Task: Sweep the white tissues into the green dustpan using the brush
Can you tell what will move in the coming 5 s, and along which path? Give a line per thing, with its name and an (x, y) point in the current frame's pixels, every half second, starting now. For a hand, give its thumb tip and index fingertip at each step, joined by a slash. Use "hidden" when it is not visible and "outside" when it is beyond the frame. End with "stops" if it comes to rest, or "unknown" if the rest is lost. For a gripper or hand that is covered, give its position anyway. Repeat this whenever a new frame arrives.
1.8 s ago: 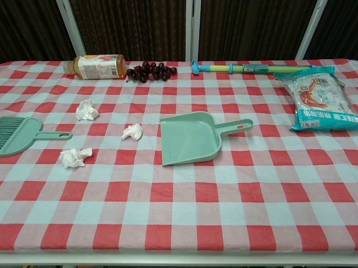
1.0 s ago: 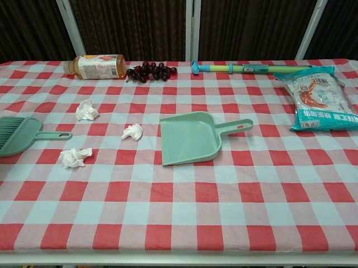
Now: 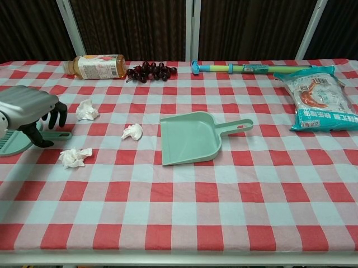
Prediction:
green hand brush: (22, 136) (22, 136) (23, 136) (22, 128) (17, 113) (12, 111) (12, 112) (24, 105) (43, 98) (87, 103) (123, 109)
green dustpan: (196, 137) (196, 137) (196, 137) (196, 137) (196, 137) (196, 137) (196, 137) (192, 131) (188, 126) (180, 130) (173, 130)
crumpled white tissue: (87, 111) (87, 111) (87, 111) (87, 111) (87, 111) (87, 111) (87, 111) (87, 111) (87, 111) (94, 113) (122, 123)
crumpled white tissue: (133, 132) (133, 132) (133, 132) (133, 132) (133, 132) (133, 132) (133, 132) (133, 132) (133, 132) (133, 132) (140, 138)
left robot hand: (53, 144)/(62, 126) (51, 142)/(59, 128) (51, 141)/(57, 130) (50, 130)/(55, 118) (44, 111)/(48, 98) (38, 108)/(41, 96) (38, 111)/(41, 99) (49, 99)/(50, 88) (67, 88)/(67, 79) (106, 91)/(107, 83) (140, 92)/(140, 85)
right robot hand: outside outside outside outside (318, 127)/(288, 93) (265, 134)/(246, 112) (239, 135)/(226, 120) (230, 128)/(220, 115) (223, 123)/(214, 111) (215, 128)/(207, 116) (208, 130)/(201, 117)

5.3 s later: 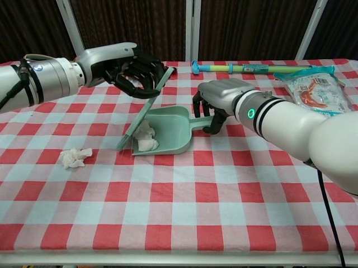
green hand brush: (143, 112) (128, 108) (83, 111) (81, 120) (111, 120) (124, 118) (151, 115) (164, 111) (143, 95) (100, 98) (93, 120)
green dustpan: (169, 130) (166, 133) (167, 137) (167, 139) (168, 140) (170, 138) (165, 141) (160, 144) (160, 145) (161, 151) (161, 151)
crumpled white tissue: (143, 130) (154, 136) (151, 138) (151, 140) (153, 141) (158, 139) (158, 139) (165, 141) (163, 139) (163, 143) (163, 143)
crumpled white tissue: (147, 144) (155, 148) (157, 152) (157, 154) (159, 155) (164, 154) (165, 154) (169, 154) (168, 154) (172, 159) (172, 159)
crumpled white tissue: (75, 157) (75, 157) (75, 157) (86, 157) (109, 156) (121, 157) (145, 159) (154, 158) (148, 158) (151, 165) (151, 165)
left robot hand: (159, 93)/(158, 85) (144, 83)/(143, 76) (99, 90)/(97, 84) (96, 100)/(93, 94) (126, 100)/(123, 95) (139, 97)/(135, 92) (167, 92)/(162, 87) (180, 88)/(175, 83) (160, 73)/(155, 67) (117, 79)/(118, 69) (89, 91)/(102, 70)
right robot hand: (204, 130)/(197, 117) (200, 132)/(193, 120) (201, 134)/(193, 123) (202, 137)/(194, 125) (203, 137)/(195, 125) (205, 131)/(197, 119) (199, 134)/(191, 122) (195, 138)/(187, 126) (195, 140)/(187, 125) (207, 140)/(184, 98) (241, 108)/(218, 62)

